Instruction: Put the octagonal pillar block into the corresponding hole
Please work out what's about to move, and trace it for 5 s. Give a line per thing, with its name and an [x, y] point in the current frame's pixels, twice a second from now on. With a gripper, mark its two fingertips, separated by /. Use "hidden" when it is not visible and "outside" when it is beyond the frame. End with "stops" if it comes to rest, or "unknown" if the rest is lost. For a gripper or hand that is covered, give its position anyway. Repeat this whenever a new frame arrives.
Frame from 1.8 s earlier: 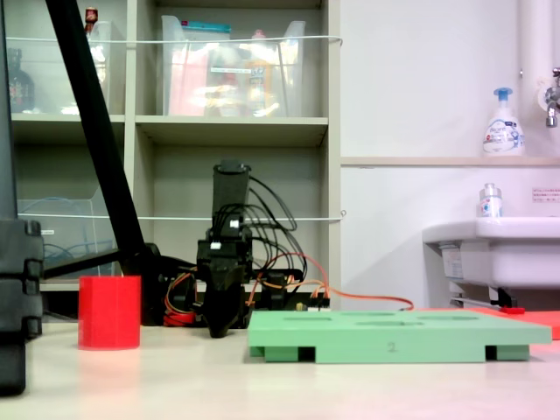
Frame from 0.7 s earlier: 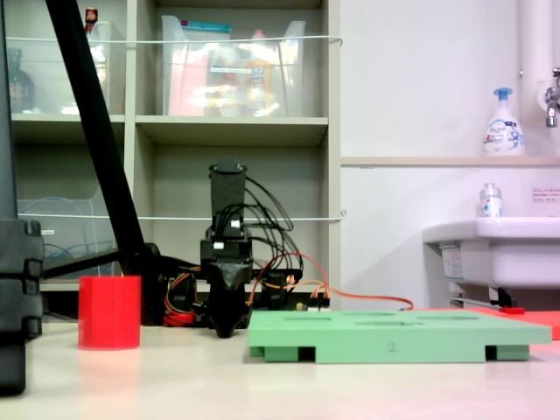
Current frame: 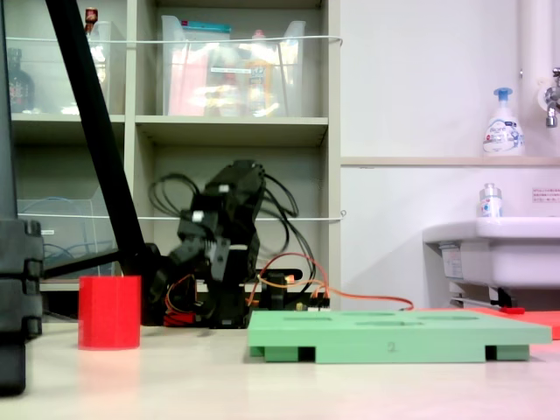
red octagonal pillar block: [109, 312] [109, 312] [109, 312] [109, 312] [109, 312] [112, 310] [114, 309] [137, 282] [202, 241] [313, 217] [379, 237]
black robot gripper: [155, 298]/[210, 320] [120, 228]/[185, 248] [86, 222]/[172, 270] [65, 244]/[158, 299] [42, 274]/[152, 321] [64, 291]/[150, 314] [75, 293]/[152, 309] [103, 268]/[177, 279] [171, 230]/[241, 238] [280, 209]/[347, 212] [343, 232]/[411, 228]

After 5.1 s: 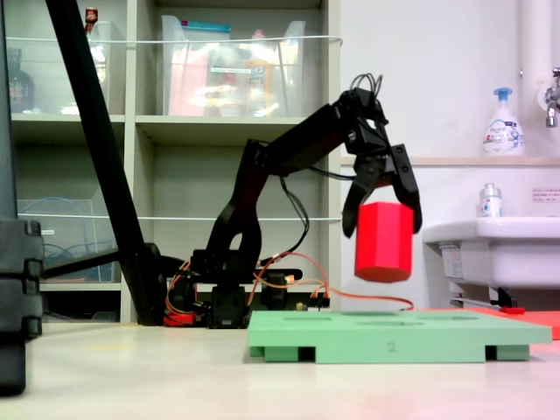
red octagonal pillar block: [384, 242] [392, 257] [423, 259] [435, 270] [442, 281] [446, 291] [447, 298] [445, 312] stops
black robot gripper: [348, 237]/[416, 233] [357, 253]/[424, 247] [386, 259]/[454, 245] [396, 270]/[465, 256] [402, 281]/[472, 268] [406, 291]/[475, 279] [407, 295]/[477, 283] [406, 300]/[480, 287] [367, 263]/[446, 259] [251, 105]/[277, 107] [211, 214]/[214, 215]

